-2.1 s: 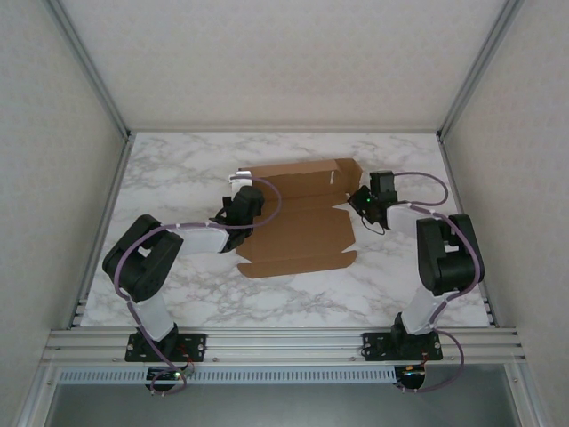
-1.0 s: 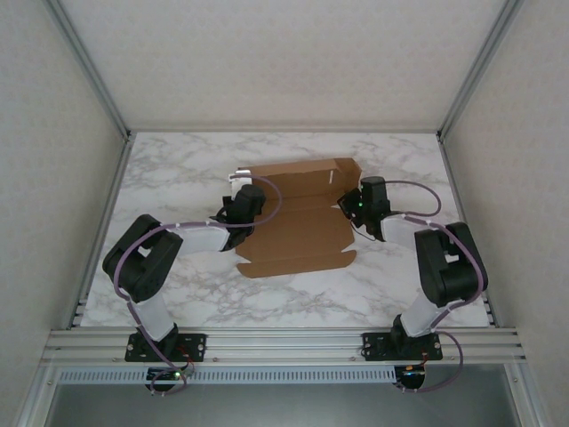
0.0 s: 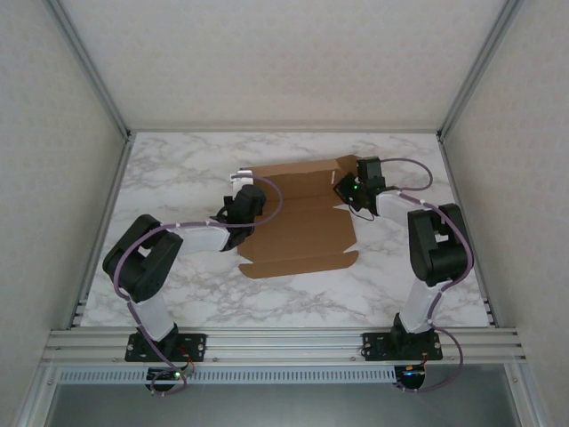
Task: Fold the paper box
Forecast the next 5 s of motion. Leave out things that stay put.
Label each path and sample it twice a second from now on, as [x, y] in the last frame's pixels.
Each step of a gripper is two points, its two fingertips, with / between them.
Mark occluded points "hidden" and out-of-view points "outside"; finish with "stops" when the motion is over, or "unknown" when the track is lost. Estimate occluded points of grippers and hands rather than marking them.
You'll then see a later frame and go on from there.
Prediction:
robot's right gripper: [337, 190]/[337, 190] [346, 194]/[346, 194] [354, 196]/[354, 196] [357, 201]/[359, 202] [347, 197]/[358, 202] [338, 187]/[346, 193] [330, 191]/[336, 197] [327, 192]/[330, 195] [334, 197]/[340, 201] [344, 196]/[346, 197] [357, 170]/[357, 170]

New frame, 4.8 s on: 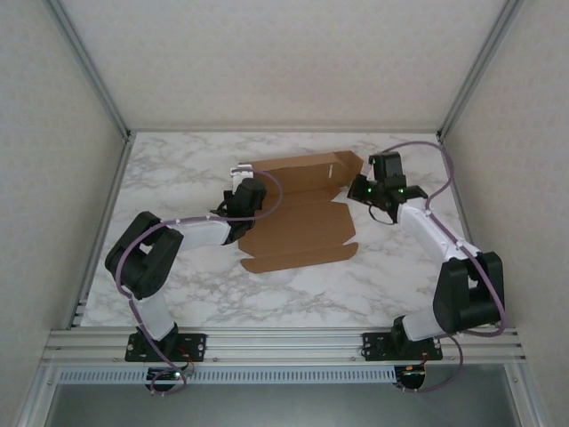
brown cardboard box: [296, 210] [297, 211] [299, 212] [298, 214] [298, 215] [298, 217] [284, 215] [282, 216] [279, 217] [279, 218] [274, 220]
robot's left gripper: [242, 184]/[243, 184] [243, 184]/[244, 184] [245, 185]/[247, 185] [245, 185]/[246, 185] [245, 184]/[247, 184] [247, 184]/[249, 184] [240, 174]/[241, 174] [237, 171]/[238, 171] [240, 171]/[241, 172] [242, 173]/[243, 173] [244, 174]/[245, 174]
robot's right gripper: [354, 189]/[354, 189] [355, 171]/[355, 171] [338, 170]/[338, 170] [355, 167]/[357, 168] [375, 185]/[378, 186] [367, 190]/[383, 191] [364, 191]/[377, 187] [360, 198]/[370, 193] [351, 200]/[361, 194] [337, 206]/[347, 198] [327, 210]/[346, 196]

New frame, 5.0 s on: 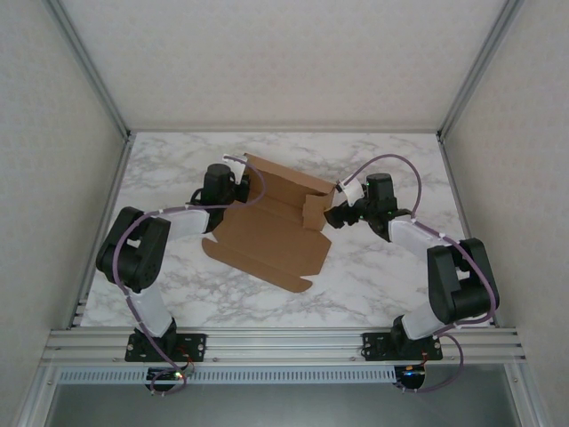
brown cardboard box: [274, 221] [274, 220] [277, 218] [283, 216] [289, 217] [295, 218] [300, 219] [306, 216] [307, 217] [303, 224] [301, 226]
robot's left gripper: [244, 174]/[245, 175] [243, 174]/[244, 174] [243, 173]/[244, 173] [245, 173]/[246, 173] [250, 175]/[251, 175] [253, 176]/[255, 177] [257, 180]/[258, 181] [258, 182]/[259, 183] stops
robot's right gripper: [326, 211]/[347, 195] [327, 208]/[338, 198] [323, 208]/[331, 200] [328, 205]/[343, 194] [332, 200]/[342, 192] [336, 192]/[348, 186] [346, 188]/[350, 186] [350, 174]/[352, 173] [349, 177]/[354, 176] [328, 193]/[357, 189] [329, 198]/[357, 192]

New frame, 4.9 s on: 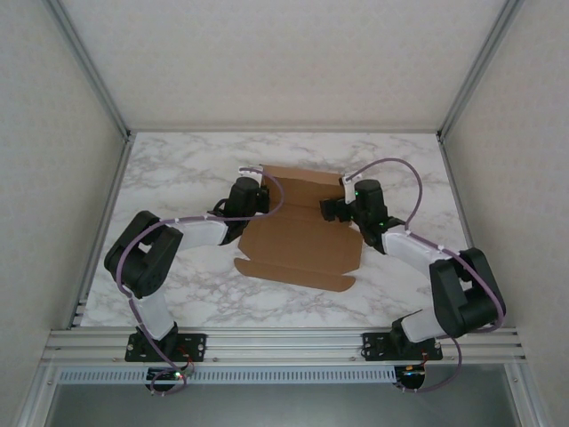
brown cardboard box: [300, 227] [303, 225] [304, 224] [303, 225] [302, 225] [299, 206] [295, 196] [286, 204] [254, 217] [244, 220] [260, 221]
robot's left gripper: [260, 186]/[261, 186] [260, 186]/[261, 186] [259, 186]/[262, 186] [257, 176]/[270, 178] [239, 167]/[253, 168] [207, 173]/[224, 172] [204, 169]/[222, 167] [228, 157]/[241, 150] [257, 160]/[268, 150] [285, 170]/[297, 165] [316, 203]/[328, 205]
robot's right gripper: [326, 200]/[354, 193] [332, 194]/[360, 190] [354, 180]/[380, 185] [358, 168]/[362, 170] [320, 189]/[320, 189] [291, 157]/[291, 157] [338, 159]/[340, 161] [334, 164]/[337, 166] [299, 197]/[302, 198] [288, 205]/[291, 206] [347, 211]/[356, 217]

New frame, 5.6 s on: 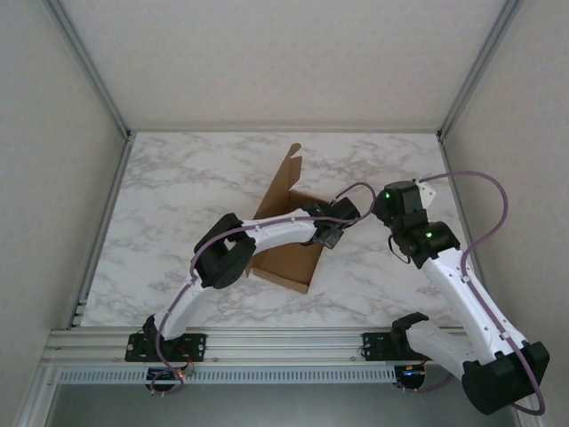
brown cardboard box: [284, 225] [276, 221] [276, 221] [275, 217] [272, 200] [275, 192] [281, 192] [284, 192] [282, 192] [284, 184] [282, 184]
robot's left gripper: [318, 226]/[331, 235] [317, 215]/[332, 227] [290, 210]/[307, 221] [269, 211]/[286, 221] [256, 205]/[276, 214] [234, 200]/[254, 201] [218, 213]/[240, 209] [222, 217]/[239, 215] [230, 213]/[237, 213] [235, 210]/[237, 210] [228, 208]/[245, 210]
robot's right gripper: [384, 200]/[406, 215] [349, 187]/[374, 194] [317, 184]/[335, 185] [299, 199]/[316, 193] [316, 204]/[321, 201] [324, 201]/[325, 201] [328, 214]/[337, 212] [323, 218]/[337, 219] [322, 223]/[334, 224] [318, 226]/[330, 227] [315, 213]/[336, 215]

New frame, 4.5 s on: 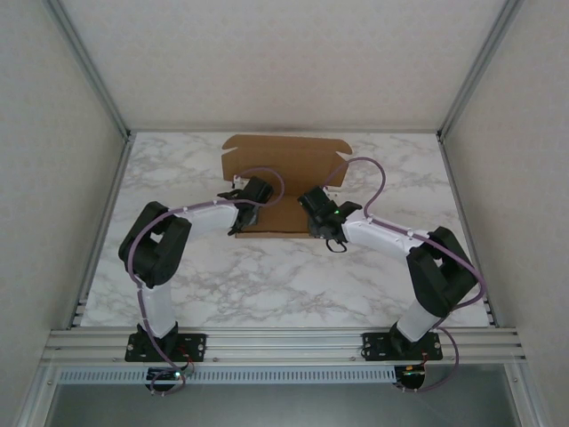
robot's left gripper: [235, 210]/[237, 210] [228, 209]/[245, 210] [198, 175]/[224, 173] [176, 149]/[209, 145] [178, 124]/[214, 124] [172, 154]/[202, 154] [202, 144]/[223, 150] [216, 155]/[230, 162] [235, 164]/[240, 168] [235, 168]/[237, 169] [234, 170]/[235, 170]
robot's right gripper: [318, 226]/[330, 226] [315, 214]/[336, 215] [325, 178]/[350, 176] [332, 151]/[362, 146] [321, 142]/[357, 127] [339, 162]/[366, 149] [333, 163]/[355, 152] [326, 164]/[342, 156] [332, 166]/[336, 164] [331, 166]/[331, 166] [329, 168]/[330, 168]

